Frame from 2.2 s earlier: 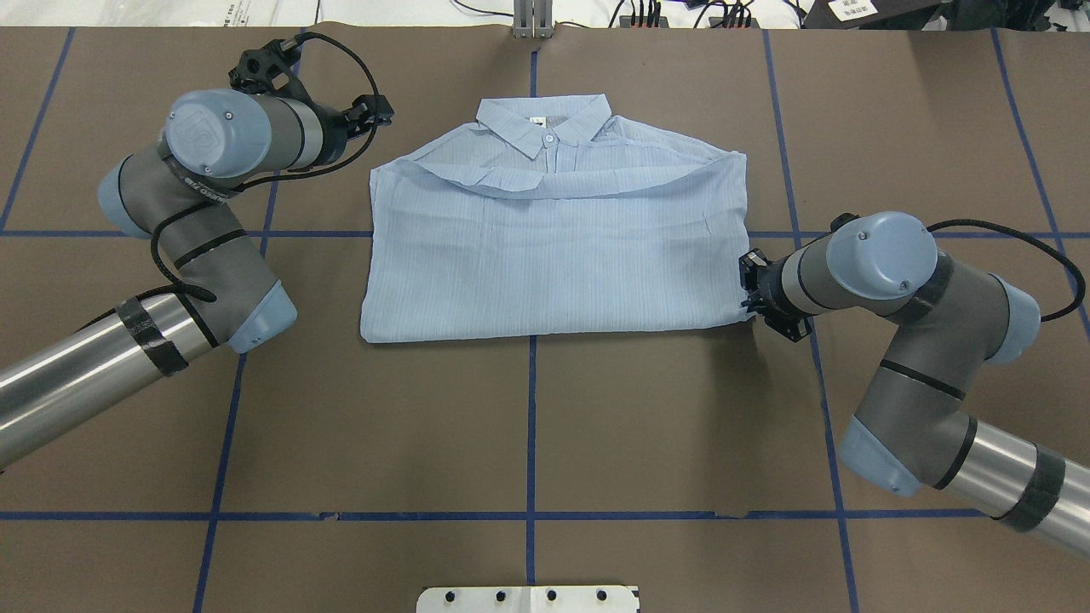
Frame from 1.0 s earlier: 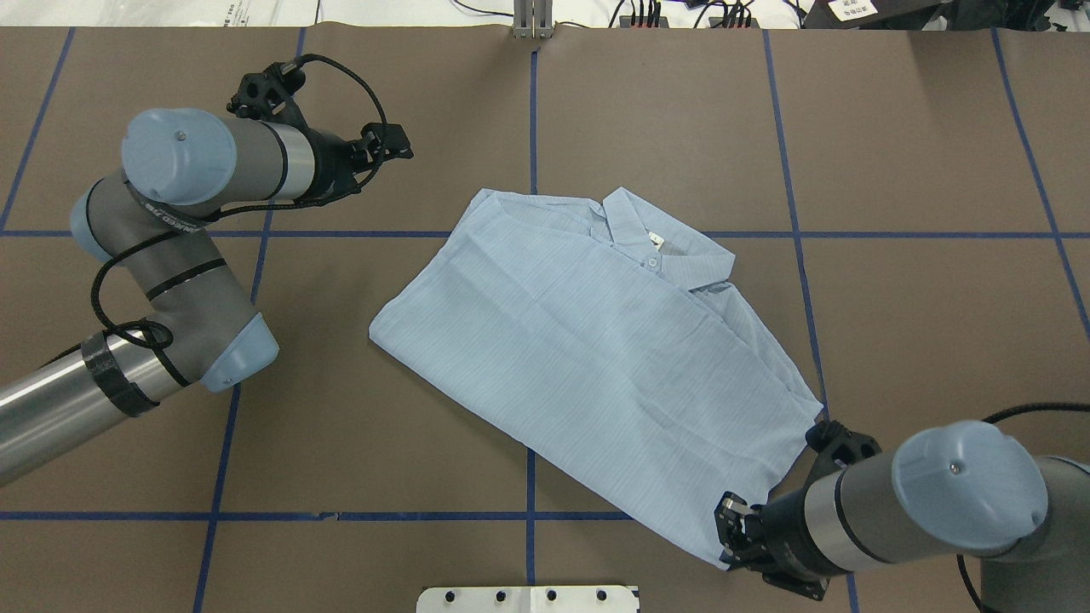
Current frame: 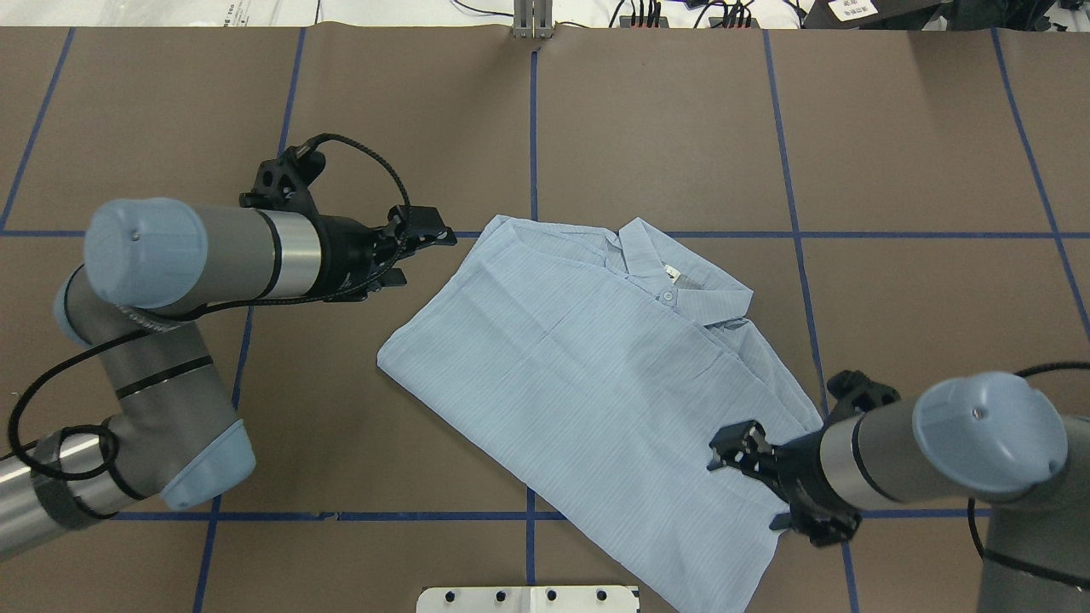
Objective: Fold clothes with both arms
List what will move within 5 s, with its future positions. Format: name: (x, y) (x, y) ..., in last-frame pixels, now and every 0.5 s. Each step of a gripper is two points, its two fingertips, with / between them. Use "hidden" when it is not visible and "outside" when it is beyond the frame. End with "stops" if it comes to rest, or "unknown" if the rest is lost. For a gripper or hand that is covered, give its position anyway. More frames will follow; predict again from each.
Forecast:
robot's left gripper: (409, 275)/(454, 240) (396, 338)/(444, 300) (393, 371)/(445, 336) (397, 396)/(451, 364) (400, 391)/(447, 363) (408, 385)/(440, 366) (406, 380)/(438, 360) (400, 378)/(433, 358) (393, 375)/(425, 356) (389, 374)/(420, 355) (400, 356)/(401, 355)
robot's right gripper: (712, 471)/(770, 525) (695, 290)/(737, 345) (690, 243)/(730, 295) (691, 244)/(732, 293) (688, 247)/(729, 296) (687, 251)/(729, 299) (686, 250)/(727, 298) stops

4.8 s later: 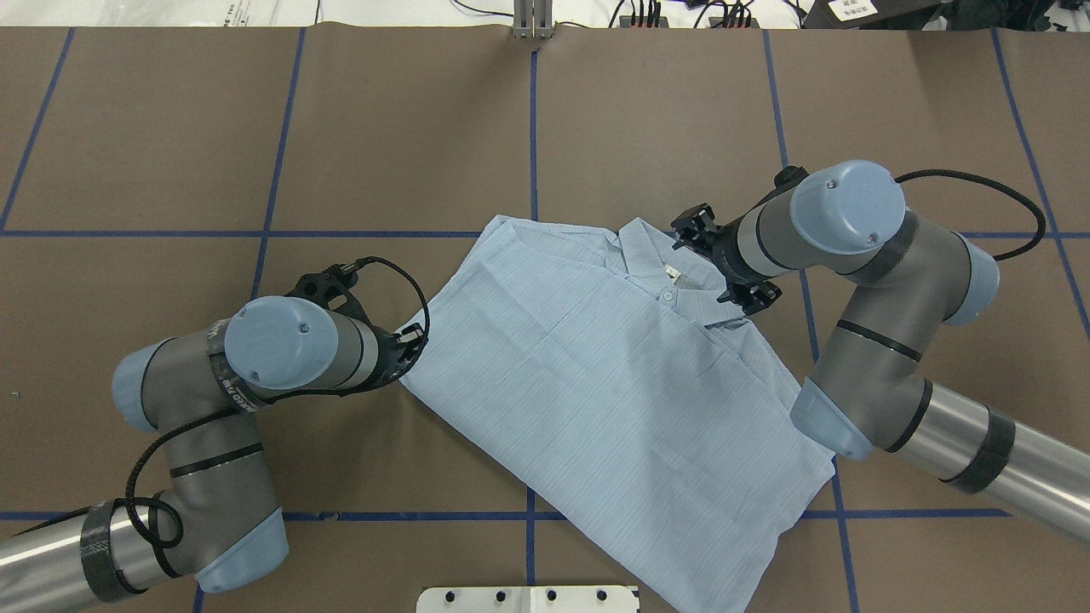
light blue collared shirt: (620, 402) (608, 392) (555, 363) (485, 310) (472, 295) stops
robot's left gripper: (396, 369)/(413, 357) (386, 328)/(386, 328) (351, 248)/(351, 248) (360, 128)/(360, 128) (363, 107)/(363, 107) (347, 114)/(374, 99) (333, 150)/(362, 134) (327, 155)/(356, 138) (319, 160)/(347, 144) stops
robot's right gripper: (679, 247)/(720, 294) (677, 245)/(718, 293) (676, 245)/(717, 293) (673, 244)/(713, 292) (664, 242)/(705, 290) (602, 266)/(642, 317) (553, 359)/(590, 418) (540, 429)/(571, 489) (527, 436)/(557, 494) stops

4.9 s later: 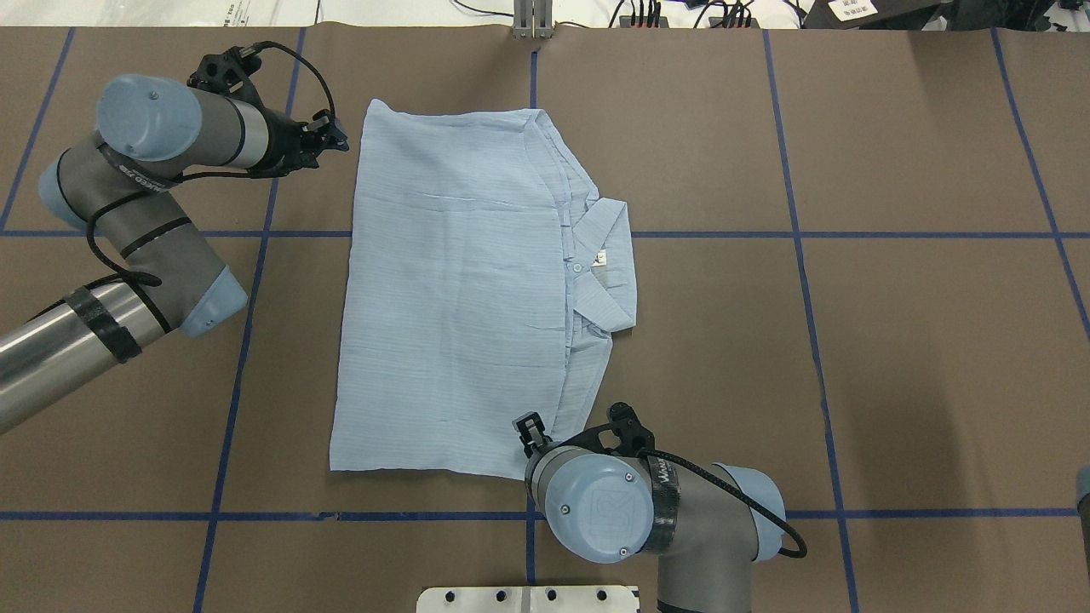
light blue collared shirt: (472, 295) (472, 295) (472, 295) (472, 295) (472, 295) (476, 295) (483, 297) (487, 302) (494, 307) (502, 315) (504, 317)
robot's left gripper: (318, 161)/(347, 145) (320, 160)/(348, 143) (320, 159)/(348, 144) (320, 159)/(348, 143) (320, 157)/(348, 141) (320, 169)/(347, 150) (373, 262)/(397, 238) (400, 405)/(427, 376) (394, 473)/(422, 444) (397, 510)/(425, 479) (391, 535)/(416, 502)
robot's right gripper: (529, 438)/(556, 490) (531, 441)/(558, 493) (529, 441)/(554, 489) (532, 449)/(547, 478) (538, 460)/(539, 462) (551, 455)/(552, 455) (568, 454)/(569, 454) (577, 458)/(578, 459) (597, 455)/(597, 455) (612, 467)/(612, 468) (609, 474)/(609, 474)

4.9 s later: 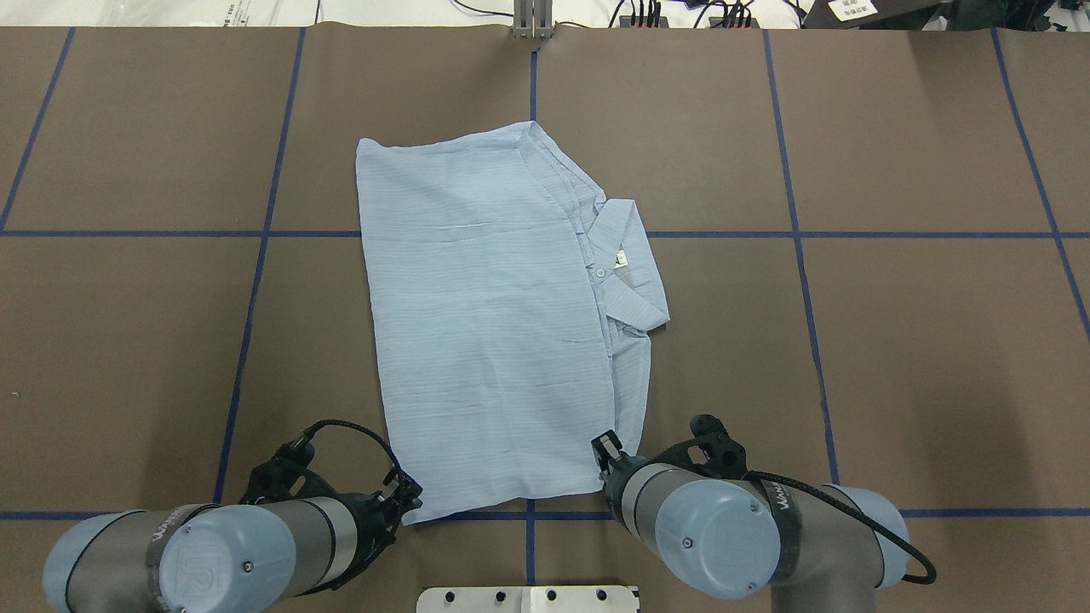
light blue collared shirt: (504, 317) (504, 317) (504, 317) (504, 317) (504, 317) (504, 317) (507, 320) (506, 310) (498, 274) (492, 260) (488, 241)
robot's left gripper: (392, 532)/(417, 499) (391, 538)/(413, 508) (399, 530)/(419, 504) (401, 526)/(420, 502) (405, 523)/(418, 505) (418, 510)/(418, 510) (428, 508)/(428, 508) (417, 461)/(418, 461) (411, 360)/(411, 360) (390, 271)/(390, 271) (369, 197)/(370, 196)
robot's right gripper: (609, 473)/(609, 474) (609, 475)/(609, 476) (610, 475)/(610, 475) (610, 474)/(611, 475) (611, 473)/(611, 474) (611, 471)/(611, 472) (619, 460)/(619, 460) (614, 395)/(615, 396) (601, 273)/(602, 274) (559, 201)/(560, 202) (523, 141)/(523, 142)

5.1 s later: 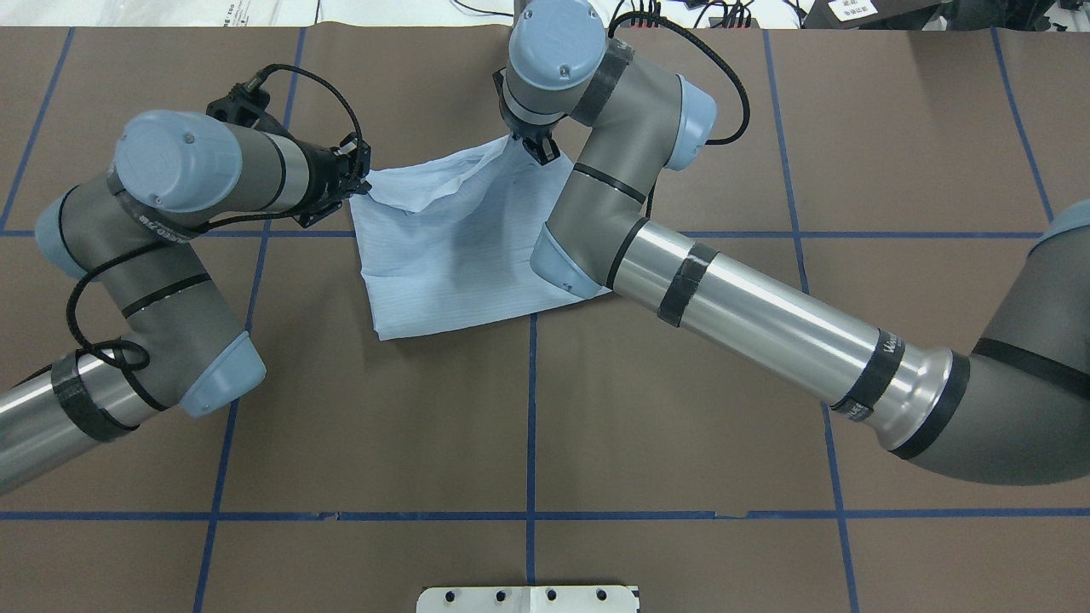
robot's left gripper: (366, 188)/(367, 188) (357, 165)/(358, 164) (353, 162)/(353, 161) (353, 158)/(353, 158) (348, 165)/(359, 152) (341, 151)/(357, 132) (335, 152)/(351, 132) (262, 167)/(283, 154) (80, 109)/(109, 103) outside outside
robot's right gripper: (520, 136)/(521, 136) (513, 125)/(513, 126) (513, 131)/(513, 132) (515, 132)/(515, 132) (519, 130)/(519, 130) (520, 117)/(525, 126) (526, 71)/(553, 112) (608, 86)/(656, 120) (793, 128)/(853, 148) (965, 198)/(1034, 206) (1076, 233)/outside

